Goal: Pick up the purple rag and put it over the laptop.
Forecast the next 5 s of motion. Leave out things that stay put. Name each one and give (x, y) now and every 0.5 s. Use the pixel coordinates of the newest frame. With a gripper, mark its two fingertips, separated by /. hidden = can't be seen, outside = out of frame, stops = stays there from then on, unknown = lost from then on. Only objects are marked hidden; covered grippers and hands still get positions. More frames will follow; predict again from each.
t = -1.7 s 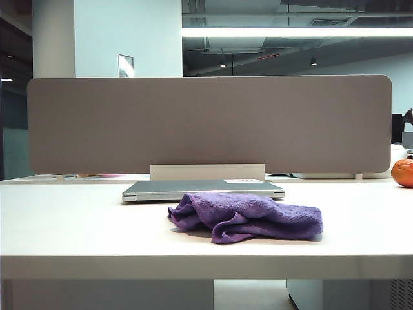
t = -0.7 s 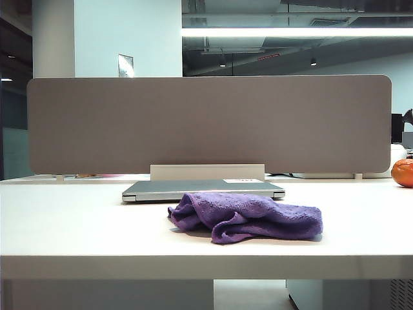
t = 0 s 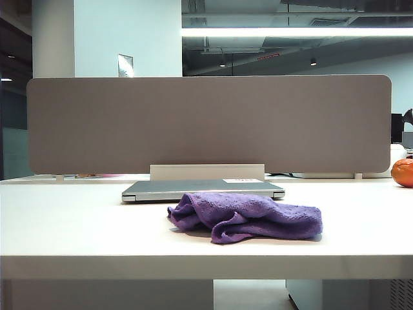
purple rag: (245, 217) (245, 217) (245, 217) (245, 217) (245, 217) (245, 217) (245, 217) (245, 218) (248, 218) (253, 199) (251, 166)
robot's left gripper: outside outside outside (47, 49)/(48, 48) (152, 104)/(153, 103) (224, 132)/(225, 132) (242, 166)/(256, 165) (223, 192)/(271, 201) (232, 216)/(259, 223) (243, 210)/(245, 211) (237, 141)/(239, 141)

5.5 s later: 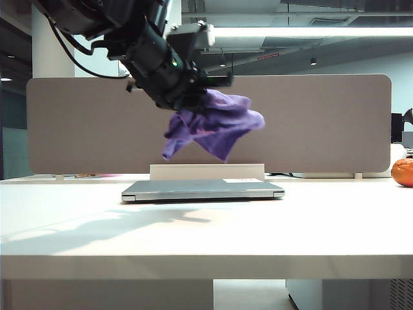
purple rag: (213, 122) (206, 118) (208, 136) (196, 163) (193, 174) stops
robot's left gripper: (198, 109)/(200, 109) (194, 99)/(196, 99) (196, 122)/(198, 123) (183, 161)/(196, 163) (175, 163)/(206, 168) (175, 138)/(207, 140) (181, 110)/(184, 110) (165, 82)/(166, 82) (130, 54)/(131, 54) (79, 46)/(81, 46) (35, 61)/(36, 60)

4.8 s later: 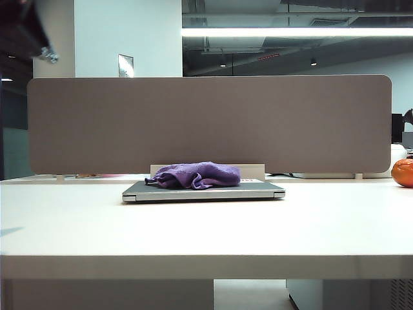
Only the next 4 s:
robot's left gripper: (47, 57)/(49, 57) (14, 67)/(16, 66) outside outside outside outside outside outside outside

